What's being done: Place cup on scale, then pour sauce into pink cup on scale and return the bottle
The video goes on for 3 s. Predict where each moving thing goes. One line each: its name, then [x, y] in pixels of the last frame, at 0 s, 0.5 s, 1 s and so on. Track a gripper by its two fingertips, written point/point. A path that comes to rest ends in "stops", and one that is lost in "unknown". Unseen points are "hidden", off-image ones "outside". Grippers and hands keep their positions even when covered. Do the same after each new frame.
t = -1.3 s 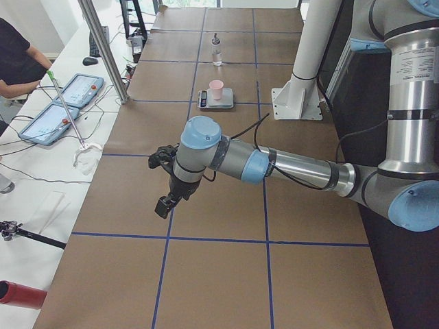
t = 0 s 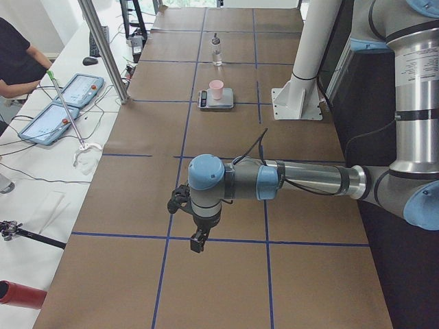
robot's left gripper: [201, 248]/[213, 225] [205, 250]/[215, 226] [205, 250]/[214, 225] [205, 249]/[212, 224] [200, 246]/[206, 221] [196, 240]/[203, 215] [197, 235]/[204, 210]

